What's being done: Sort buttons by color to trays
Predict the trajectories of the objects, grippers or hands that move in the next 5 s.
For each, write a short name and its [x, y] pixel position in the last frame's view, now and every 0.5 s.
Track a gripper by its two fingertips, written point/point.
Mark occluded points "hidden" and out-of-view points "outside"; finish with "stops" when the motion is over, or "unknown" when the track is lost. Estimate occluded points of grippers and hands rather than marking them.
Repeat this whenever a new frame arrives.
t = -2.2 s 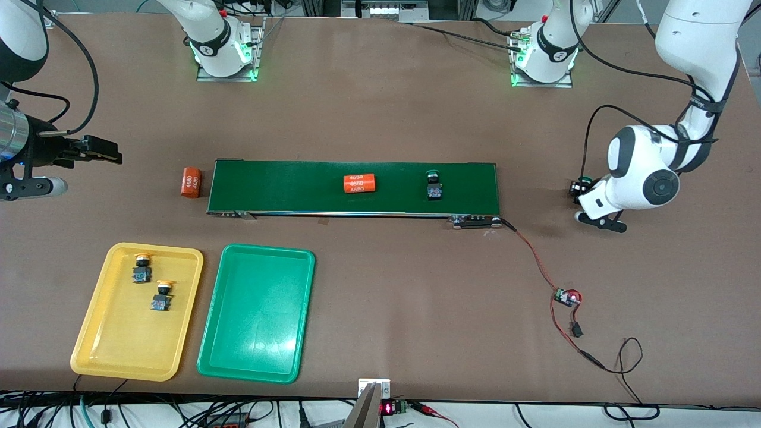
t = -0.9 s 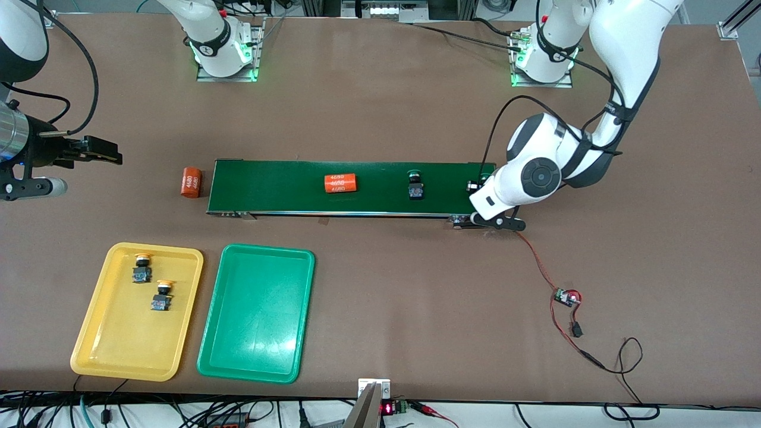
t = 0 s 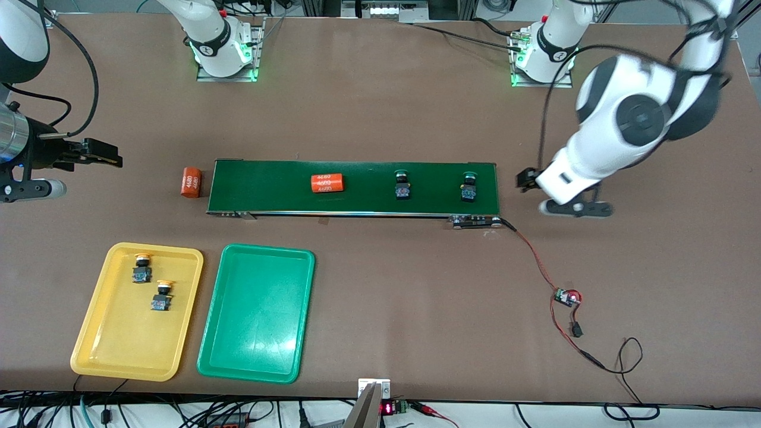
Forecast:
orange cylinder: [327, 183] [319, 182] [312, 182] [305, 182] [299, 182] [292, 182] [285, 182] [278, 182] [271, 182] [264, 182] [257, 182]
green-capped push button: [402, 185] [395, 185] [388, 185] [380, 185] [374, 185] [367, 185] [360, 185] [353, 185] [346, 185] [339, 185] [332, 185]
green-capped push button: [468, 187] [461, 187] [454, 187] [447, 187] [440, 187] [434, 187] [426, 187] [419, 187] [412, 187] [406, 187] [399, 187]
robot's left gripper: [522, 189]/[560, 192] [593, 141]/[638, 142] [647, 134]/[697, 131] [650, 136]/[702, 136] [647, 137]/[700, 138] [644, 136]/[697, 138] [637, 135]/[690, 137] [641, 135]/[694, 137] [642, 135]/[695, 137] [649, 136]/[703, 137] [649, 132]/[702, 132]
robot's right gripper: [75, 167]/[119, 163] [77, 167]/[121, 164] [77, 169]/[121, 166] [77, 172]/[121, 168] [96, 180]/[138, 177] [147, 176]/[186, 174] [205, 176]/[242, 176] [241, 175]/[277, 176] [266, 169]/[300, 172] [275, 173]/[308, 177] [282, 178]/[315, 181]

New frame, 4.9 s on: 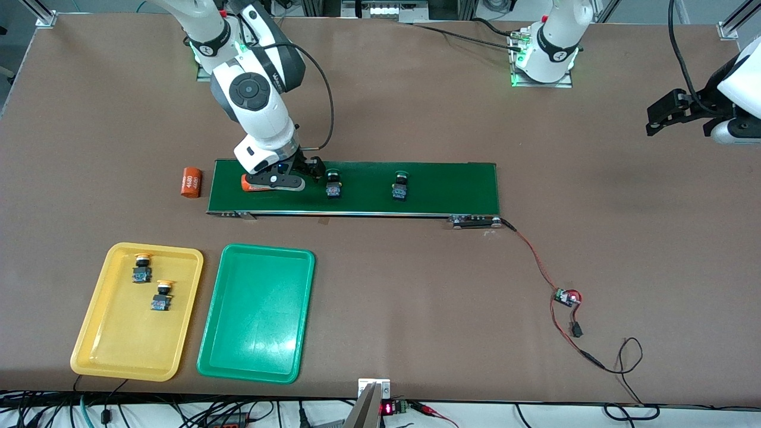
orange cylinder: [258, 182] [252, 182] [245, 181] [237, 181] [231, 181] [224, 181] [218, 181] hidden hidden hidden [185, 215]
green-capped push button: [333, 185] [326, 185] [320, 185] [313, 185] hidden hidden hidden hidden [247, 275] stops
green-capped push button: [400, 187] [393, 187] [387, 187] [379, 187] [372, 186] [365, 185] [359, 185] [351, 185] [343, 185] [337, 185] [328, 185]
robot's left gripper: [649, 132]/[702, 132] [652, 132]/[704, 132] [653, 132]/[706, 132] [656, 133]/[708, 133] [654, 135]/[706, 135] [653, 136]/[706, 136] [653, 137]/[705, 137] [653, 137]/[705, 138] [651, 150]/[703, 151] [659, 158]/[710, 162] [659, 158]/[711, 162]
robot's right gripper: [282, 178]/[314, 181] [287, 179]/[319, 181] [291, 178]/[324, 181] [297, 181]/[327, 182] [300, 186]/[318, 186] [289, 197]/[303, 198] [235, 235]/[252, 235] [230, 267]/[245, 266] [238, 278]/[252, 278] [228, 277]/[261, 276] [246, 227]/[280, 227]

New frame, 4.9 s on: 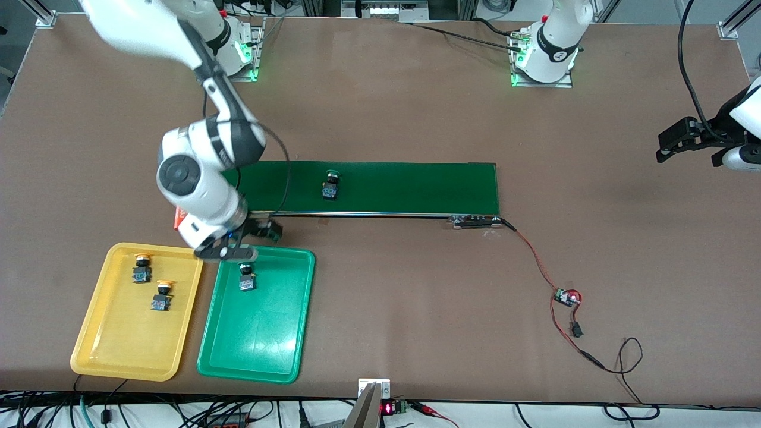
green-capped push button: [329, 185] [323, 185] [316, 185] hidden hidden hidden hidden hidden [281, 297] [284, 299] [287, 302]
robot's right gripper: [240, 238]/[274, 239] [273, 182]/[306, 184] [280, 183]/[312, 184] [281, 187]/[313, 186] [285, 190]/[314, 189] [284, 195]/[298, 195] [254, 238]/[270, 237] [266, 294]/[280, 292] [271, 302]/[288, 300] [260, 303]/[294, 299] [210, 270]/[251, 267]

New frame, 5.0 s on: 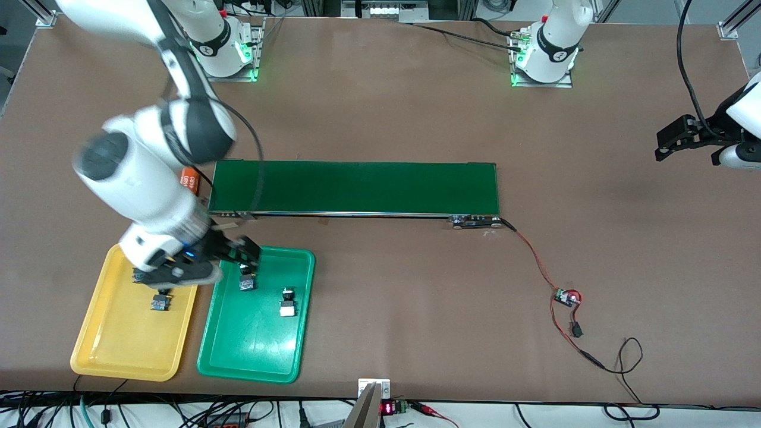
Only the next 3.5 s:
robot's right gripper: [211, 271]/[252, 267] [92, 196]/[140, 196] [45, 148]/[96, 151] [51, 142]/[101, 145] [37, 144]/[86, 149] [35, 144]/[84, 149] [50, 147]/[99, 150] [63, 150]/[112, 151]

